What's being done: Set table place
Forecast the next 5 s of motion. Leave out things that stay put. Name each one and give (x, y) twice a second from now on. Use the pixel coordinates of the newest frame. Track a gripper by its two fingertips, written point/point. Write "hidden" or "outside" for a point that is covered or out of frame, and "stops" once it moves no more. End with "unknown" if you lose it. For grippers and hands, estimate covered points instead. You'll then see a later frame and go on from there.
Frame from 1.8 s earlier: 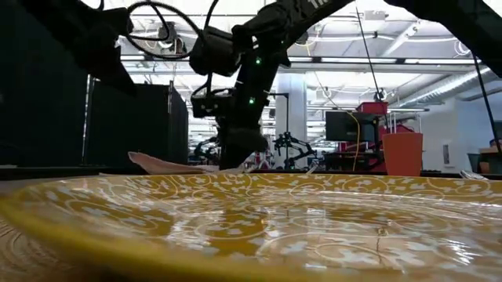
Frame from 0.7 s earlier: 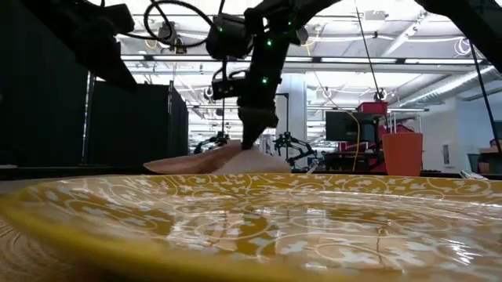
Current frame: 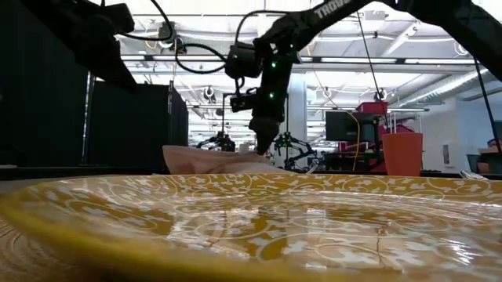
pink cloth napkin: (218, 163) (218, 163) (218, 163) (218, 163) (218, 163) (218, 163) (215, 162) (209, 166) (205, 167) (198, 167) (186, 167)
left gripper: (138, 92)/(135, 92) (135, 92)/(132, 92) (158, 111)/(154, 110) (165, 141)/(159, 141) (172, 171)/(165, 172) (173, 177)/(166, 179) (167, 177)/(160, 179) (157, 177)/(152, 179) (151, 177)/(145, 179) (140, 177)/(135, 178) (127, 177)/(121, 178)
right gripper: (259, 155)/(262, 154) (255, 153)/(258, 152) (262, 120)/(265, 119) (259, 129)/(262, 129) (256, 138)/(259, 138) (247, 159)/(251, 159) (237, 165)/(241, 164) (236, 167)/(240, 166) (235, 169)/(240, 168) (233, 169)/(238, 168) (235, 164)/(240, 163)

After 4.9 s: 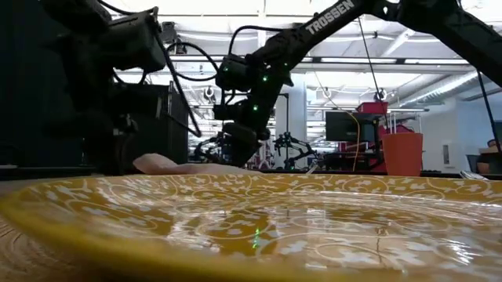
pink cloth napkin: (188, 167) (177, 167) (165, 168) (148, 169) (130, 169) (125, 169) stops
left gripper: (122, 177)/(115, 178) (150, 176)/(144, 178) (178, 176)/(172, 177) (166, 175)/(159, 177) (129, 164)/(122, 165) (166, 146)/(159, 145) (209, 149)/(200, 150) (220, 142)/(206, 146) (216, 137)/(204, 140) (211, 166)/(197, 169) (212, 176)/(197, 177)
right gripper: (232, 168)/(237, 168) (248, 144)/(253, 144) (264, 120)/(268, 120) (276, 107)/(280, 107) (278, 115)/(283, 115) (291, 124)/(294, 124) (314, 123)/(318, 123) (317, 123)/(320, 123) stops

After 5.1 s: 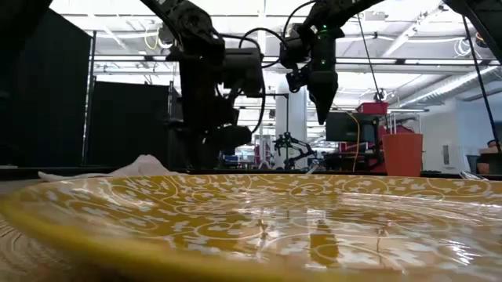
left gripper: (212, 178)/(198, 179) (210, 179)/(196, 179) (206, 177)/(197, 178) (205, 160)/(199, 161) (206, 134)/(201, 135) (208, 107)/(204, 108) (208, 132)/(199, 129) (209, 156)/(195, 150) (209, 172)/(192, 165) (207, 178)/(192, 175) (207, 179)/(197, 178)

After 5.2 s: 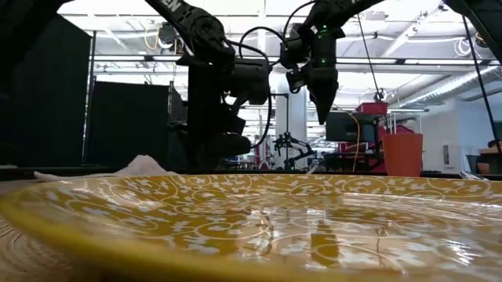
pink cloth napkin: (122, 169) (128, 169) (134, 169) (145, 169) (174, 169) (174, 169) (174, 169) (174, 169) (175, 169) (179, 169) (184, 169)
left gripper: (209, 179)/(199, 178) (211, 179)/(202, 178) (213, 179)/(205, 178) (218, 178)/(212, 178) (239, 178)/(233, 178) (244, 178)/(230, 176) (247, 178)/(227, 175) (248, 179)/(228, 176) (247, 180)/(230, 178) (246, 180)/(235, 179) (248, 180)/(239, 179)

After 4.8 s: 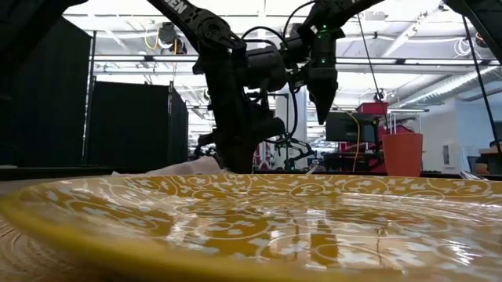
pink cloth napkin: (184, 169) (184, 169) (184, 169) (184, 169) (184, 169) (184, 169) (203, 170) (215, 169) (203, 172) stops
left gripper: (246, 180)/(239, 179) (250, 180)/(238, 178) (252, 180)/(237, 178) (253, 180)/(237, 178) (250, 179)/(241, 178) (249, 177)/(243, 177) (261, 160)/(257, 161) (273, 157)/(269, 158) (267, 159)/(257, 162) (210, 142)/(200, 143) (154, 139)/(142, 137)
right gripper: (320, 125)/(322, 125) (320, 125)/(322, 125) (320, 125)/(322, 125) (319, 125)/(322, 125) (319, 125)/(322, 125) (319, 125)/(321, 125) (318, 125)/(320, 125) (317, 125)/(320, 125) (316, 125)/(319, 125) (308, 122)/(311, 122) (288, 120)/(291, 120)

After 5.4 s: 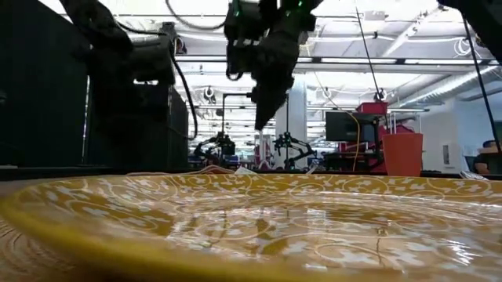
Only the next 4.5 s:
pink cloth napkin: (200, 172) (198, 173) (191, 173) (185, 173) (182, 174) stops
left gripper: (132, 169)/(118, 168) (133, 177)/(121, 176) (135, 177)/(127, 177) (140, 168)/(135, 168) (147, 153)/(142, 152) (143, 170)/(136, 170) (138, 171)/(131, 171) (139, 163)/(131, 165) (140, 153)/(131, 159) (142, 144)/(132, 152)
right gripper: (256, 130)/(260, 130) (260, 174)/(268, 174) (248, 175)/(256, 175) (239, 158)/(245, 159) (235, 133)/(240, 134) (244, 169)/(251, 170) (241, 173)/(248, 173) (246, 168)/(253, 169) (254, 163)/(260, 164) (262, 158)/(267, 159)

